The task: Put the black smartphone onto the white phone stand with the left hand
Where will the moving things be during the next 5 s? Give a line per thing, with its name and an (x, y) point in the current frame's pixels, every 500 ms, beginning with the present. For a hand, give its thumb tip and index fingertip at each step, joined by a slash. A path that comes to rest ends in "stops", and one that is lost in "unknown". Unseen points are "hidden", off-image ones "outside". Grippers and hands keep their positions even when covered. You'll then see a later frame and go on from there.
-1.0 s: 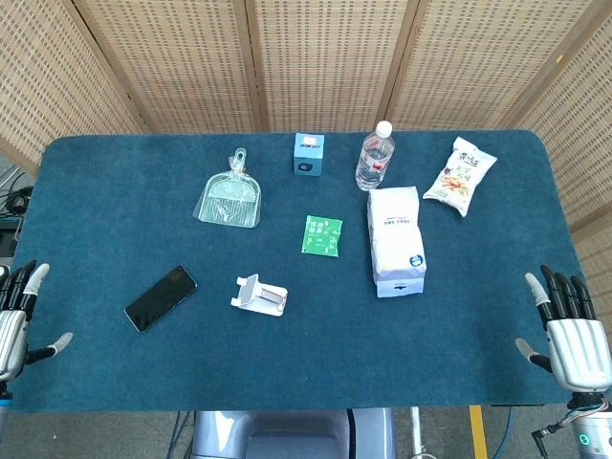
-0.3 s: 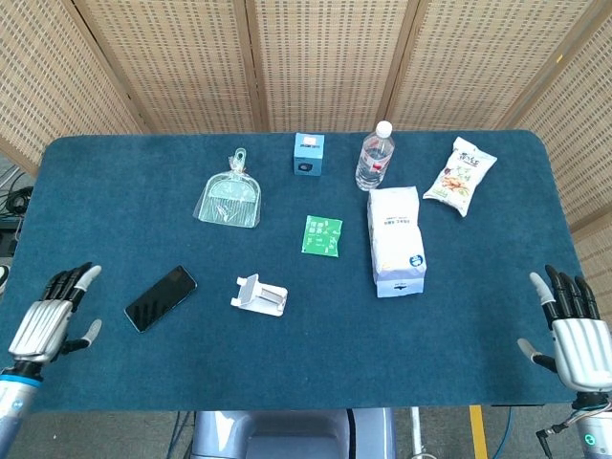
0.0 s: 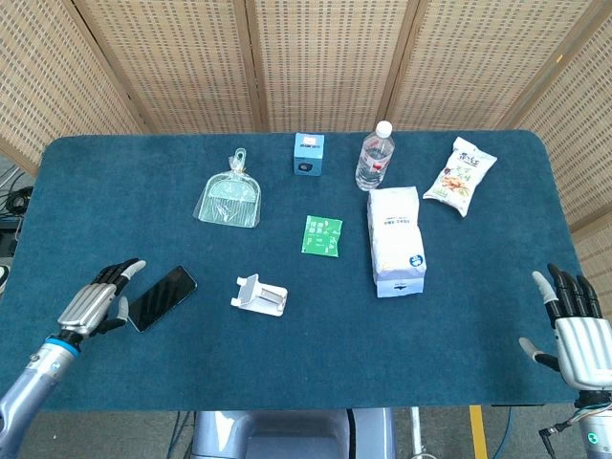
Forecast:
left robot hand: (123, 298)/(144, 262) (156, 289)/(176, 257) (180, 292)/(200, 262) (192, 310)/(213, 276) (180, 324)/(195, 274) (174, 328)/(185, 274) (182, 328)/(191, 278) (186, 329)/(193, 284) (187, 328)/(190, 287) (186, 327)/(188, 289) (188, 321)/(187, 284)

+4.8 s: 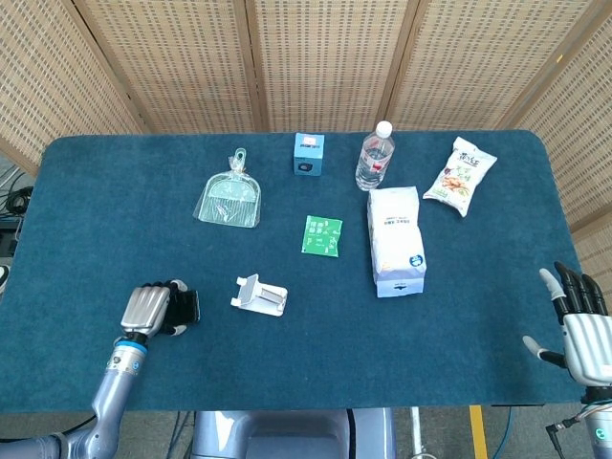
black smartphone: (164, 308) (177, 298) (198, 286) (238, 288) (244, 286) (249, 286) (252, 286) stops
left robot hand: (185, 326)/(185, 289) (192, 315)/(190, 276) (209, 303)/(210, 260) (244, 307)/(253, 264) (249, 306)/(258, 265) (254, 306)/(264, 265) (258, 306)/(266, 265) (261, 307)/(271, 265) (260, 307)/(266, 249) (253, 305)/(256, 236) (219, 297)/(218, 224)
right robot hand: (524, 338)/(541, 270) (524, 338)/(541, 270) (524, 337)/(541, 269) (528, 333)/(545, 265) stops

